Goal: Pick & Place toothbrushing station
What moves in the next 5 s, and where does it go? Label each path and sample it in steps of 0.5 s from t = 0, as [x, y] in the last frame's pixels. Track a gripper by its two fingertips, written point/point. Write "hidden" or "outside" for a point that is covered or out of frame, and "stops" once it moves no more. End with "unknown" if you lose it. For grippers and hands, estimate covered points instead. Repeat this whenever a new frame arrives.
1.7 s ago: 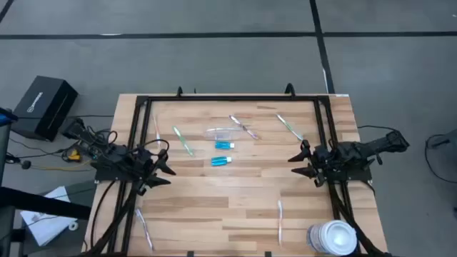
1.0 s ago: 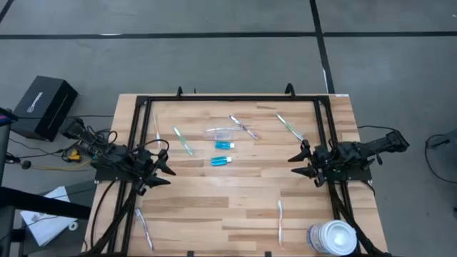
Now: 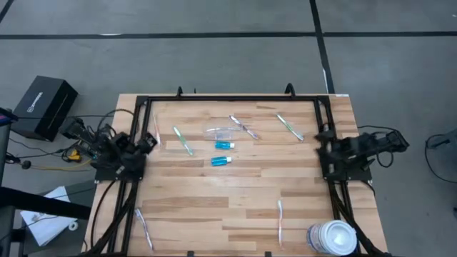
blue mouthwash bottle: [221, 161] [221, 161] [221, 161] [221, 161] [221, 161] [221, 161] [221, 161] [221, 161] [222, 162] [228, 157] [236, 143]
robot's left gripper: [150, 148]/[143, 156] [142, 142]/[134, 150] [143, 138]/[135, 144] [158, 133]/[152, 139] [212, 150]/[213, 158] [215, 164]/[215, 172] [214, 159]/[215, 167] [215, 157]/[216, 164] [216, 160]/[217, 167] [219, 160]/[220, 164] [233, 149]/[234, 152]
robot's right gripper: [318, 147]/[316, 135] [338, 141]/[336, 130] [349, 135]/[345, 124] [342, 119]/[336, 111] [320, 94]/[323, 85] [319, 82]/[322, 73] [322, 78]/[325, 69] [324, 80]/[328, 70] [327, 79]/[330, 69] [327, 78]/[331, 68] [333, 74]/[337, 63]

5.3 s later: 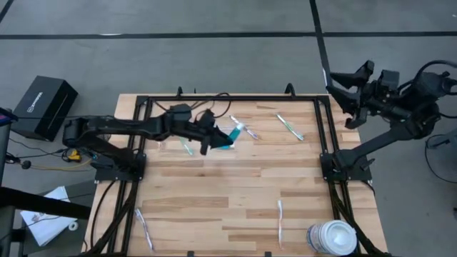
blue mouthwash bottle: [235, 133] [239, 144] [239, 143] [237, 145] [236, 144] [237, 141] [238, 139] [237, 140] [236, 142] [236, 140] [235, 126]
robot's left gripper: [233, 141]/[232, 143] [233, 157]/[232, 159] [232, 153]/[231, 154] [231, 151]/[230, 152] [231, 150]/[229, 151] [231, 149]/[230, 150] [231, 149]/[230, 150] [231, 149]/[230, 150] [231, 149]/[230, 150] [233, 136]/[227, 142] [202, 83]/[200, 91]
robot's right gripper: [322, 88]/[325, 77] [278, 118]/[278, 109] [258, 130]/[254, 122] [252, 139]/[247, 131] [249, 141]/[244, 134] [248, 136]/[243, 128] [246, 140]/[240, 131] [246, 139]/[241, 132] [245, 137]/[242, 134] [246, 137]/[243, 133] [247, 119]/[245, 116]

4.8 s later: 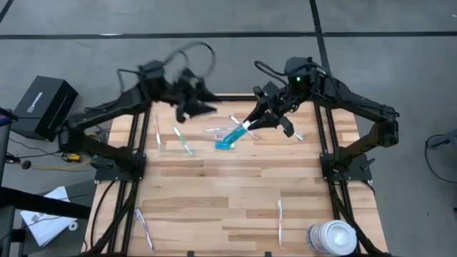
blue mouthwash bottle: [236, 133] [232, 116] [231, 114] [229, 113] [226, 114] [224, 117] [225, 116] [226, 115] [230, 120] stops
robot's left gripper: [219, 98]/[215, 107] [192, 88]/[194, 96] [198, 93]/[201, 99] [190, 92]/[193, 98] stops
robot's right gripper: [248, 126]/[245, 122] [240, 113]/[240, 109] [230, 112]/[230, 108] [229, 112]/[229, 109] [226, 114]/[226, 111] [224, 117]/[225, 114] [224, 117]/[225, 114] [225, 113]/[226, 111] [229, 120]/[230, 117] [231, 119]/[232, 116] [228, 116]/[229, 114]

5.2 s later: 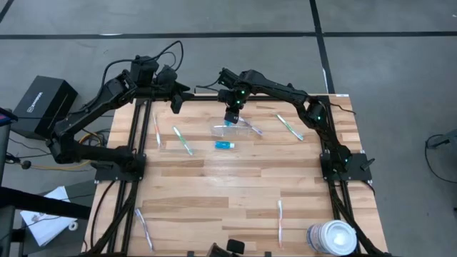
blue mouthwash bottle: [229, 119] [228, 120] [224, 128] [226, 131] [224, 134] [223, 136] [222, 137] [221, 137] [221, 137] [221, 137] hidden
robot's left gripper: [190, 89]/[194, 95] [190, 89]/[194, 95] [191, 89]/[194, 95] [191, 89]/[194, 95] [191, 89]/[194, 95] [191, 88]/[194, 94] [191, 87]/[195, 93] [191, 86]/[195, 93] [195, 92]/[198, 99] [211, 131]/[212, 139] [225, 152]/[225, 160]
robot's right gripper: [228, 117]/[228, 114] [226, 118]/[227, 116] [223, 125]/[223, 122] [226, 128]/[226, 126] [223, 129]/[224, 126] [223, 132]/[225, 126] [219, 133]/[220, 128] [211, 126]/[212, 120] [209, 109]/[210, 103] [243, 98]/[244, 91] [258, 109]/[259, 102]

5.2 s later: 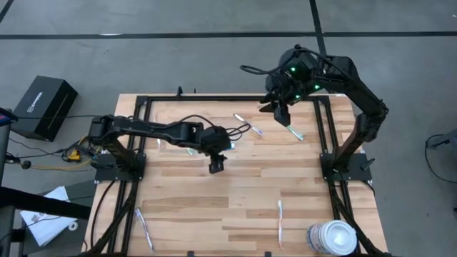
blue mouthwash bottle: hidden hidden hidden hidden [218, 133] hidden hidden [228, 129] [228, 129] hidden [227, 130]
blue mouthwash bottle: [224, 146] hidden hidden hidden [224, 146] hidden hidden hidden [229, 146] [230, 132] [230, 113]
robot's left gripper: [225, 150]/[226, 159] [227, 151]/[228, 159] [222, 150]/[223, 158] [222, 145]/[224, 153] [223, 143]/[224, 151] [223, 145]/[225, 153] [222, 142]/[224, 150] [222, 147]/[224, 154] [225, 150]/[225, 153] [227, 135]/[228, 138] [224, 109]/[226, 111]
robot's right gripper: [260, 111]/[260, 104] [260, 111]/[260, 104] [259, 112]/[259, 105] [259, 115]/[259, 107] [259, 116]/[258, 109] [259, 117]/[259, 109] [259, 118]/[259, 110] [259, 119]/[259, 111] [259, 118]/[258, 111] [255, 115]/[254, 107] [251, 105]/[251, 97]

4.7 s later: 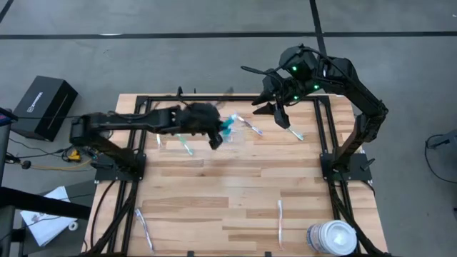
blue mouthwash bottle: [228, 122] [232, 106] [233, 113] [233, 119] [233, 126] [233, 129] [232, 131] [233, 129] [233, 128] [232, 126] [232, 123]
robot's left gripper: [225, 123]/[227, 125] [230, 109]/[231, 112] [233, 117]/[233, 121] [232, 126]/[232, 128] [230, 133]/[230, 135] [229, 136]/[228, 138] [230, 136]/[229, 137] [230, 134]/[229, 136] [230, 133]/[229, 135] [231, 130]/[229, 135] [226, 111]/[225, 117]
robot's right gripper: [253, 112]/[252, 105] [248, 103]/[248, 96] [245, 110]/[243, 102] [248, 115]/[245, 106] [239, 123]/[236, 115] [239, 126]/[236, 118] [240, 128]/[237, 121] [239, 127]/[236, 120] [239, 126]/[236, 121] [239, 125]/[237, 121] [239, 115]/[238, 112]

